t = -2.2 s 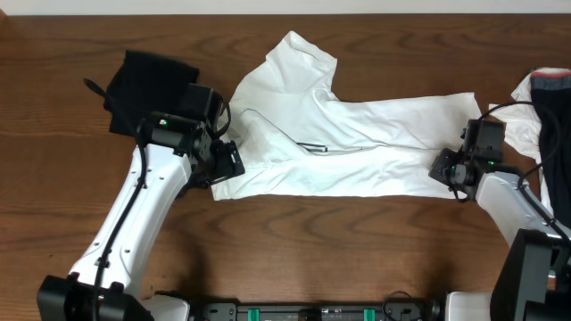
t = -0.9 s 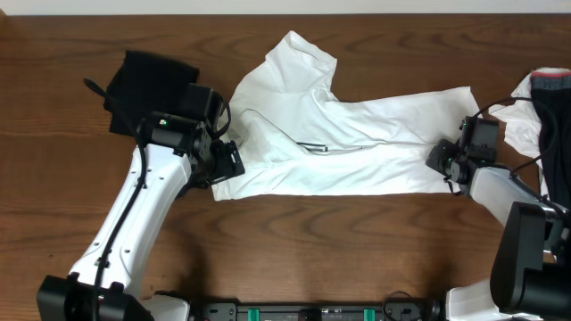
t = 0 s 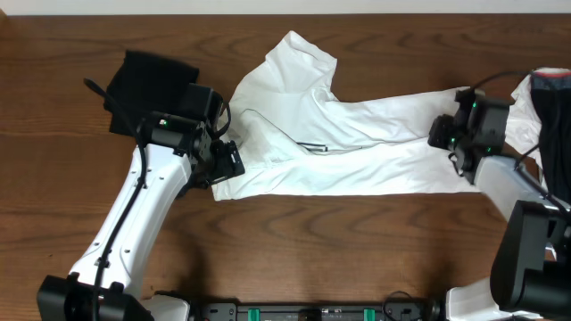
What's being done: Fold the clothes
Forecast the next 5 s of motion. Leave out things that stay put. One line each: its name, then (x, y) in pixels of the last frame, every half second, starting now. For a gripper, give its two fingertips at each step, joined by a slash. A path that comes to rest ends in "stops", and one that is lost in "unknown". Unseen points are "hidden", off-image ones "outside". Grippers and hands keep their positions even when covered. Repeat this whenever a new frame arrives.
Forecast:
white t-shirt: (337, 135) (337, 135) (337, 135) (337, 135) (337, 134) (338, 133) (339, 133) (338, 132) (331, 137) (321, 144) (321, 144)
robot's right gripper: (434, 122)/(440, 123) (455, 128)/(455, 128) (462, 136)/(462, 136) (453, 134)/(454, 134) (361, 144)/(361, 144) (308, 177)/(308, 177) (294, 171)/(294, 171) (294, 157)/(296, 154) (278, 178)/(281, 174) (275, 188)/(285, 172) (309, 165)/(321, 152)

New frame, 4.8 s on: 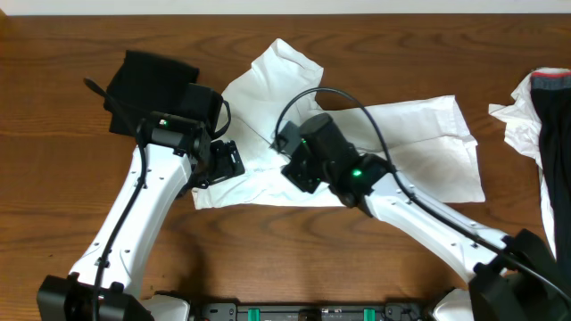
white t-shirt: (321, 144) (321, 144) (321, 144) (321, 144) (321, 144) (321, 144) (325, 147) (331, 151) stops
robot's left gripper: (188, 184)/(232, 169) (188, 184)/(232, 169) (188, 184)/(232, 169) (188, 184)/(232, 169) (188, 184)/(232, 169) (188, 184)/(232, 169) (188, 184)/(232, 169) (189, 183)/(232, 167) (203, 164)/(245, 149) (232, 92)/(272, 84) (265, 41)/(301, 40)
robot's right gripper: (283, 168)/(300, 146) (345, 149)/(345, 148) (321, 169)/(321, 169) (312, 161)/(312, 161) (328, 147)/(331, 144) (428, 160)/(429, 160) (444, 183)/(444, 183) (455, 199)/(455, 199) (461, 146)/(479, 152) (462, 115)/(483, 121) (456, 100)/(475, 104)

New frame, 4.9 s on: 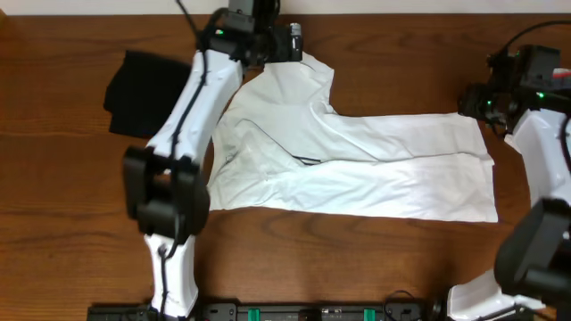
robot's left gripper: (263, 42)/(300, 41) (266, 29)/(299, 28) (270, 51)/(298, 48) (275, 51)/(288, 50) (277, 45)/(287, 44) (283, 46)/(291, 46) (282, 51)/(285, 51) (280, 51)/(284, 51) (281, 52)/(283, 52) (273, 43)/(274, 43) (255, 45)/(271, 44)
robot's right gripper: (459, 98)/(479, 103) (452, 102)/(470, 107) (451, 104)/(469, 108) (455, 105)/(469, 109) (456, 107)/(467, 110) (458, 108)/(469, 111) (462, 110)/(470, 112) (457, 114)/(477, 118) (460, 114)/(462, 115) stops

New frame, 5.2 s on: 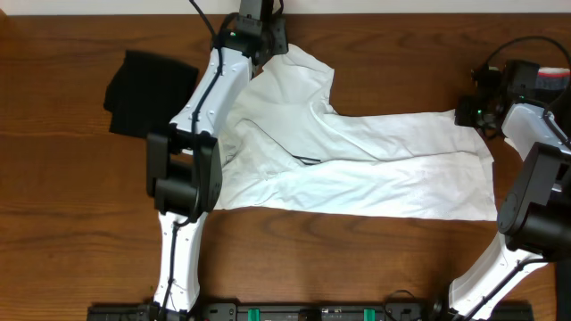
white t-shirt: (334, 152) (334, 152) (334, 152) (334, 152) (334, 152) (334, 154) (339, 161) (341, 170) (341, 175) stops
robot's left gripper: (261, 35)/(281, 33) (279, 50)/(298, 51) (277, 53)/(289, 54) (281, 56)/(281, 56) (274, 56)/(274, 56) (270, 66)/(271, 66) (245, 85)/(246, 85) (237, 131)/(238, 131) (239, 141)/(240, 141) (232, 189)/(233, 189) (233, 206)/(233, 206)
robot's right gripper: (459, 111)/(461, 111) (459, 110)/(461, 110) (459, 111)/(461, 111) (460, 111)/(460, 111) (459, 113)/(459, 113) (458, 113)/(458, 113) (458, 125)/(458, 125) (466, 153)/(466, 153) (478, 170)/(478, 170) (483, 181)/(483, 181) (483, 182)/(483, 182)

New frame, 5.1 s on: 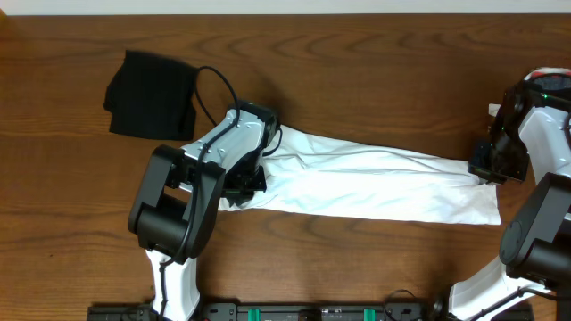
robot's left gripper: (232, 205)/(236, 205) (218, 199)/(231, 200) (234, 149)/(252, 148) (241, 152)/(258, 151) (232, 151)/(249, 150) (217, 149)/(233, 146) (190, 156)/(227, 145) stops
robot's right gripper: (483, 182)/(483, 182) (481, 179)/(481, 179) (479, 185)/(479, 185) (475, 198)/(475, 198) (462, 177)/(485, 186) (387, 128)/(405, 125) (291, 139)/(304, 126) (280, 160)/(290, 148) (276, 167)/(288, 153) (272, 165)/(285, 148) (268, 174)/(276, 156)

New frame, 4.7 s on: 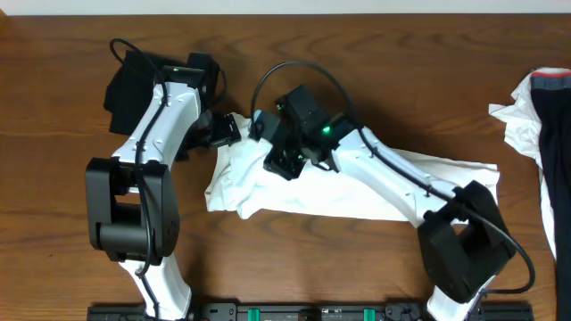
white t-shirt: (337, 176) (337, 176) (337, 176) (337, 176) (337, 176) (337, 176) (337, 176) (337, 179) (338, 187) stops
robot's right gripper: (266, 169)/(276, 150) (271, 175)/(278, 157) (276, 179)/(281, 167) (278, 180)/(282, 171) (277, 183)/(281, 173) (277, 184)/(281, 174) (283, 182)/(283, 182) (282, 194)/(282, 194) (284, 215)/(284, 215) (285, 228)/(295, 214) (270, 220)/(280, 203)

